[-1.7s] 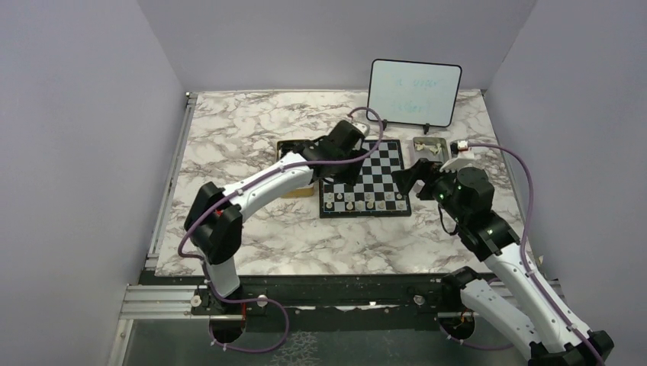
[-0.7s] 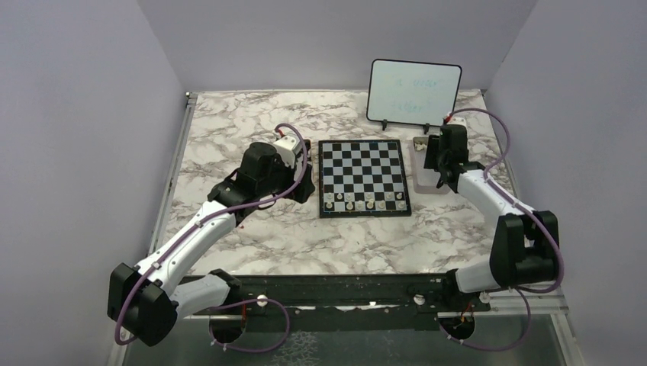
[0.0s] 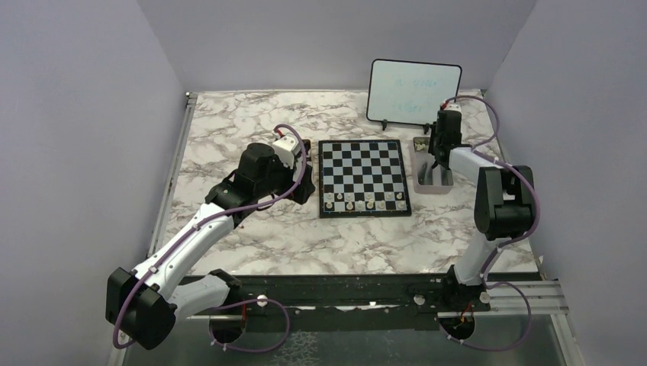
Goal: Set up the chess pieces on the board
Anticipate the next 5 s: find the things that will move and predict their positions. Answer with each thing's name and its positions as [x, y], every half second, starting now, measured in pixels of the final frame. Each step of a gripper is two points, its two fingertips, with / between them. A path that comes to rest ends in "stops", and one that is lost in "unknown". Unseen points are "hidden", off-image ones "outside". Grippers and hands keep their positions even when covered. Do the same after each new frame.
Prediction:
white chess knight: hidden hidden hidden hidden hidden hidden hidden hidden hidden [416, 151] [372, 166]
robot's left gripper: [289, 175]/[314, 187] [289, 175]/[314, 187] [289, 175]/[314, 187] [283, 173]/[310, 185] [279, 177]/[307, 186] [282, 177]/[309, 188] [283, 178]/[310, 188] [283, 177]/[310, 188] [284, 177]/[310, 188] [291, 180]/[315, 189] [318, 179]/[334, 183]
robot's right gripper: [436, 146]/[441, 146] [434, 149]/[439, 149] [434, 149]/[439, 150] [433, 150]/[436, 150] [434, 155]/[438, 156] [429, 150]/[437, 152] [427, 154]/[437, 154] [426, 154]/[431, 154] [429, 154]/[433, 155] [421, 151]/[425, 151] [369, 172]/[372, 170]

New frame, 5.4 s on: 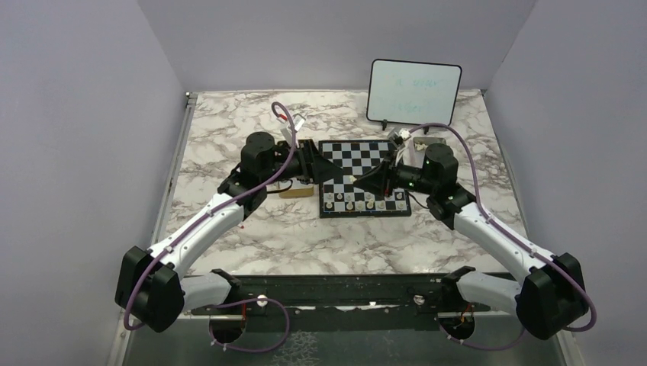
robot's left gripper: [336, 169]/[344, 170] [350, 180]/[354, 180] [353, 181]/[354, 181] [348, 181]/[348, 181] [337, 189]/[337, 189] [337, 196]/[338, 196] [341, 201]/[342, 201] stops
robot's right gripper: [354, 182]/[356, 180] [354, 186]/[355, 184] [354, 188]/[356, 185] [354, 192]/[364, 182] [367, 184]/[390, 178] [383, 173]/[410, 170] [387, 173]/[415, 171] stops

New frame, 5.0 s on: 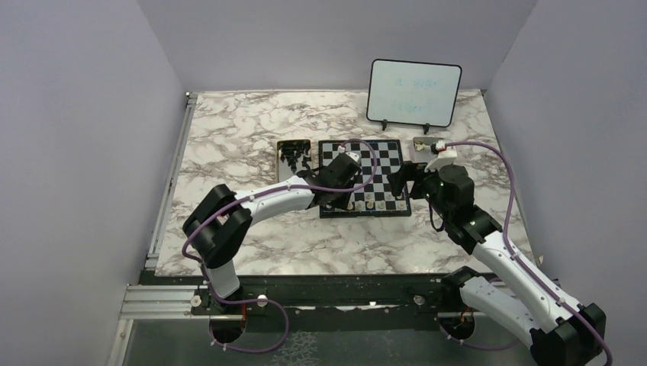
robot's left gripper: [338, 199]/[346, 202] [319, 166]/[346, 171] [291, 159]/[318, 165] [285, 173]/[311, 182] stops
robot's right gripper: [389, 174]/[416, 172] [388, 173]/[416, 171] [402, 154]/[431, 155] [434, 147]/[441, 148] [431, 145]/[437, 146] [421, 146]/[426, 147] [420, 141]/[426, 143] [421, 142]/[427, 145] [419, 145]/[425, 149] [421, 146]/[423, 148] [427, 149]/[429, 151]

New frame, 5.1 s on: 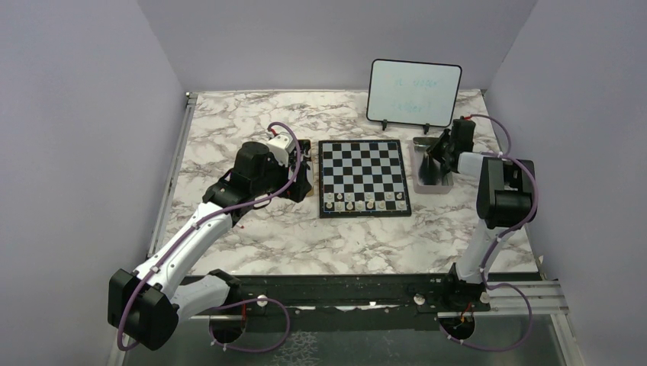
white chess knight: [424, 149] [426, 152] [426, 151] [429, 152] [430, 149] [401, 161] [369, 179] [363, 183] [360, 185] stops
robot's left gripper: [285, 175]/[310, 186] [285, 175]/[310, 186] [285, 175]/[310, 186] [285, 175]/[310, 186] [294, 179]/[315, 191] [317, 170]/[327, 196] [341, 173]/[339, 200] [357, 179]/[350, 202] [360, 175]/[356, 194] stops
robot's right gripper: [429, 151]/[431, 152] [429, 153]/[435, 155] [429, 152]/[431, 153] [431, 153]/[432, 153] [432, 153]/[432, 153] [412, 149]/[412, 149] [370, 180]/[370, 180] [364, 183]/[364, 183] [362, 184]/[362, 184] stops

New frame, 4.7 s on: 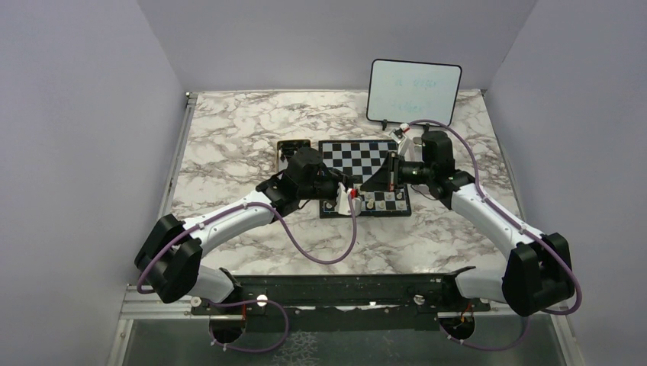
white chess knight: [358, 187] [358, 188] [357, 189] [357, 189] hidden [366, 178] [368, 176] [377, 174] hidden hidden [393, 205]
robot's left gripper: [359, 180]/[358, 190] [359, 181]/[357, 191] [359, 185]/[357, 195] [359, 186]/[358, 193] [358, 187]/[357, 192] [362, 177]/[362, 182] [361, 171]/[363, 181] [347, 161]/[358, 191] [303, 150]/[325, 171] [279, 167]/[305, 185] [273, 166]/[300, 184]
robot's right gripper: [361, 187]/[361, 187] [361, 188]/[361, 188] [360, 188]/[360, 188] [359, 189]/[359, 189] [360, 187]/[361, 187] [364, 178]/[367, 178] [365, 177]/[365, 177] [380, 173]/[380, 173] [397, 195]/[397, 195] [399, 203]/[399, 203] [394, 205]/[395, 205]

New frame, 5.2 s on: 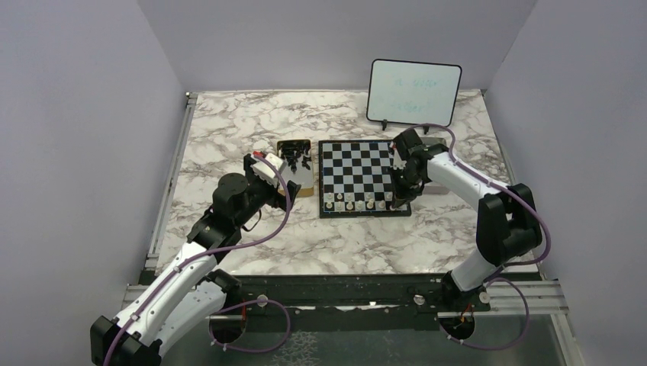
robot's right gripper: [394, 206]/[395, 206] [392, 206]/[393, 206] [392, 204]/[393, 204] [390, 204]/[394, 204] [390, 203]/[394, 203] [390, 203]/[393, 202] [387, 195]/[394, 195] [402, 157]/[410, 156] [436, 142]/[440, 143] [434, 147]/[438, 147] [435, 148]/[438, 148]

